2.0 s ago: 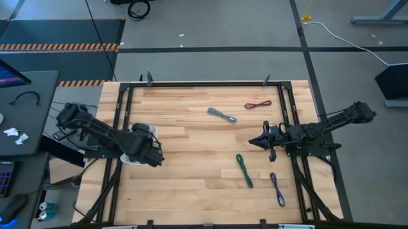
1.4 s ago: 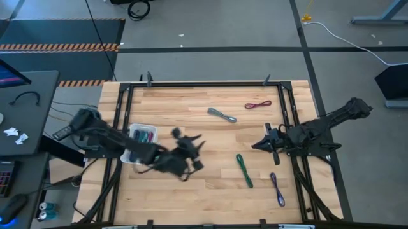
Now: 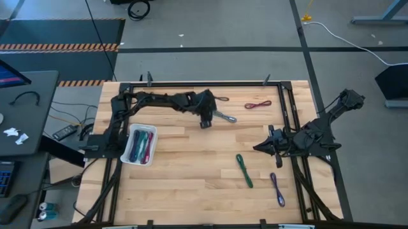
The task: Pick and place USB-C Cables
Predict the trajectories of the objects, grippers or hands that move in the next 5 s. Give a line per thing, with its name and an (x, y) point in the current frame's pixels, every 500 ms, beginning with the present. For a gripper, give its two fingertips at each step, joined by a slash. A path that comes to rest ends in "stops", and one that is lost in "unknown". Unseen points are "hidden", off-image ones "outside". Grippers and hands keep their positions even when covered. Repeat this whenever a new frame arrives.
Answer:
grey coiled cable: (222, 115) (222, 115) (222, 115) (222, 118) (223, 121) (218, 126) (192, 132) (166, 137) (143, 140) hidden hidden
robot's left gripper: (210, 109)/(212, 116) (207, 105)/(207, 111) (214, 102)/(215, 108) (232, 111)/(233, 118) (229, 116)/(230, 124) (234, 127)/(234, 128) (203, 127)/(203, 128) (158, 131)/(159, 132) (144, 138)/(145, 138) (140, 137)/(144, 138) (142, 132)/(151, 135)
robot's right gripper: (254, 148)/(254, 148) (253, 151)/(253, 151) (253, 152)/(253, 152) (255, 153)/(255, 152) (256, 154)/(255, 154) (256, 154)/(256, 154) (258, 155)/(258, 155) stops

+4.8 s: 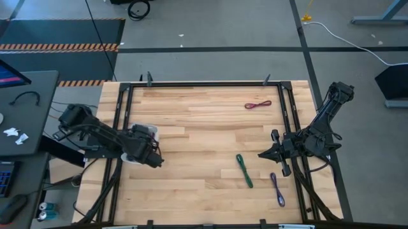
green coiled cable: (244, 170) (244, 170) (244, 170) (244, 170) (246, 171) (231, 161) (192, 142) (173, 142) (147, 145) stops
robot's left gripper: (135, 136)/(143, 138) (174, 130)/(181, 135) (229, 145)/(230, 153) (245, 155)/(241, 164) (238, 163)/(237, 167) (224, 159)/(224, 159) (182, 145)/(183, 146) (166, 151)/(166, 151) (141, 153)/(142, 154) (139, 156)/(141, 156) (143, 152)/(148, 153)
robot's right gripper: (259, 156)/(259, 156) (262, 158)/(262, 158) (277, 170)/(277, 170) (276, 166)/(276, 166) (276, 165)/(276, 165) (275, 166)/(275, 165) (275, 166)/(275, 166) (275, 166)/(275, 166) (273, 164)/(273, 164) stops

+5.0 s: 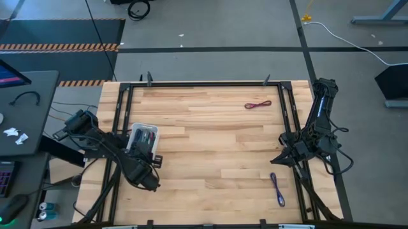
purple coiled cable: (277, 190) (277, 190) (277, 190) (277, 190) (277, 190) hidden hidden (251, 162) (246, 155) (238, 153) (236, 155)
robot's left gripper: (143, 152)/(148, 153) (157, 146)/(166, 150) (192, 144)/(198, 150) (203, 137)/(208, 142) (204, 135)/(209, 140) (205, 136)/(210, 141) (208, 138)/(213, 143) (231, 159)/(232, 167) (236, 150)/(236, 165) (239, 148)/(240, 162) (239, 153)/(239, 158)
robot's right gripper: (272, 163)/(271, 162) (272, 165)/(272, 165) (271, 171)/(271, 171) (266, 170)/(266, 170) (277, 184)/(280, 180) (273, 186)/(276, 182) (255, 165)/(255, 164) (252, 163)/(251, 162) (246, 155)/(246, 155) (238, 154)/(238, 153) (236, 155)/(235, 154)

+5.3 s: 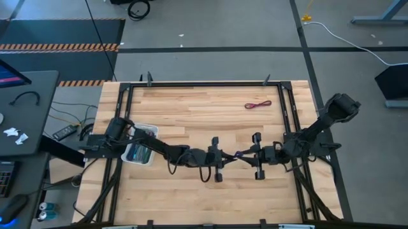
purple coiled cable: (237, 156) (182, 137) (146, 139) (135, 145) stops
robot's left gripper: (237, 158)/(238, 160) (194, 139)/(195, 139) (143, 145)/(144, 146) (136, 150)/(137, 151) (137, 150)/(138, 150) (127, 147)/(134, 150) (176, 135)/(182, 139) (208, 134)/(212, 140) stops
robot's right gripper: (238, 158)/(237, 154) (244, 158)/(244, 153) (243, 159)/(243, 154) (243, 160)/(243, 155) (243, 160)/(243, 155) (244, 163)/(244, 157) (261, 145)/(262, 140) (271, 132)/(273, 127) (250, 157)/(250, 157) (251, 116)/(252, 111) (260, 111)/(258, 103)

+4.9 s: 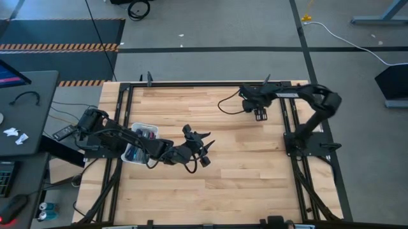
maroon coiled cable: hidden hidden (222, 127) (229, 144) (232, 150) (224, 148) (201, 145) (149, 137) (147, 141) (145, 144) (143, 146)
robot's left gripper: (211, 134)/(215, 140) (211, 135)/(215, 142) (205, 142)/(209, 149) (215, 154)/(218, 162) (229, 148)/(231, 162) (232, 151)/(232, 153) (205, 144)/(205, 145) (145, 147)/(146, 147) (138, 148)/(142, 150) (156, 133)/(163, 138) (190, 110)/(193, 113)
robot's right gripper: (259, 110)/(258, 102) (258, 112)/(257, 109) (229, 121)/(229, 120) (233, 150)/(233, 149) (231, 152)/(230, 151) (231, 153)/(230, 151) (240, 157)/(237, 152) (240, 166)/(237, 161) (242, 169)/(239, 163) (254, 163)/(251, 159) (262, 132)/(262, 132)

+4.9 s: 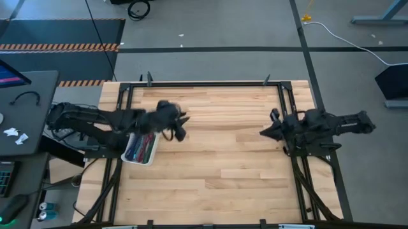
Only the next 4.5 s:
robot's left gripper: (186, 115)/(189, 119) (191, 106)/(191, 106) (168, 112)/(168, 113) (159, 121)/(159, 122) (156, 125)/(156, 125) (158, 123)/(158, 123) (159, 127)/(159, 127) (159, 129)/(159, 130) (159, 131)/(159, 132) (159, 135)/(158, 136)
robot's right gripper: (260, 135)/(260, 135) (260, 134)/(260, 134) (259, 136)/(259, 136) (257, 131)/(257, 131) (256, 121)/(256, 121) (256, 118)/(256, 118) (253, 125)/(253, 125) stops

